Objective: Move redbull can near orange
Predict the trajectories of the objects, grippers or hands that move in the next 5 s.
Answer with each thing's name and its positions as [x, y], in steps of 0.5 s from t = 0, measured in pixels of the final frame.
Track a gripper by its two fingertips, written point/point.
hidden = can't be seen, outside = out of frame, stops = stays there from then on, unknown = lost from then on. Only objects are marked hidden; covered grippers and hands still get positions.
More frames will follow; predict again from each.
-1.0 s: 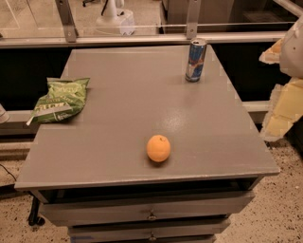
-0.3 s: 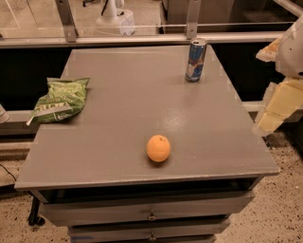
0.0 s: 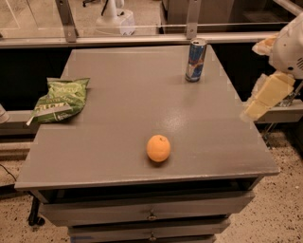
blue and silver Red Bull can: [196, 60] [196, 60] [196, 60] [196, 60] [196, 60] [195, 60] [195, 61] [195, 61] [200, 63] [208, 80] [214, 93]
robot gripper: [245, 117]/[254, 49] [229, 98]/[251, 41] [216, 87]/[243, 41] [203, 79]/[232, 43] [192, 75]/[216, 45] [185, 72]/[203, 48] [186, 69]/[198, 51] [187, 66]/[194, 54] [192, 67]/[197, 56] [199, 84]/[204, 73] [204, 98]/[210, 86]

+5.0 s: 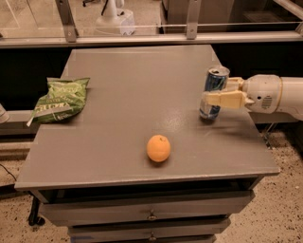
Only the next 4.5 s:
blue and silver Red Bull can: [214, 93] [216, 99] [214, 109] [205, 116] [198, 121] [194, 124] [190, 127] [187, 129] [185, 130] [184, 129]
robot gripper: [204, 98]/[210, 86] [206, 105]/[212, 92] [204, 115]/[210, 102] [195, 123]/[202, 109] [189, 128]/[195, 114] [184, 132]/[190, 117] [181, 136]/[187, 120] [183, 143]/[185, 117] [195, 162]/[185, 103] [205, 156]/[201, 99]

